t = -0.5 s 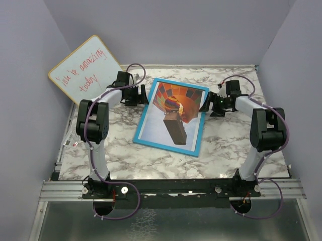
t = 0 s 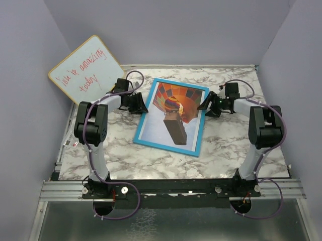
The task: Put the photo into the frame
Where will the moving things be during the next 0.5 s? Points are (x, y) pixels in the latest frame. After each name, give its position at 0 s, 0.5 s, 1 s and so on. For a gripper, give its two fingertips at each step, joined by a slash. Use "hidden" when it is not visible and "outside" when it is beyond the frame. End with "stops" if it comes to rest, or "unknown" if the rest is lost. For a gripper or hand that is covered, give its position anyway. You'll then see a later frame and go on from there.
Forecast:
robot's left gripper: (144, 113)/(148, 112) (131, 108)/(143, 105)
robot's right gripper: (198, 109)/(205, 114) (212, 97)/(221, 103)

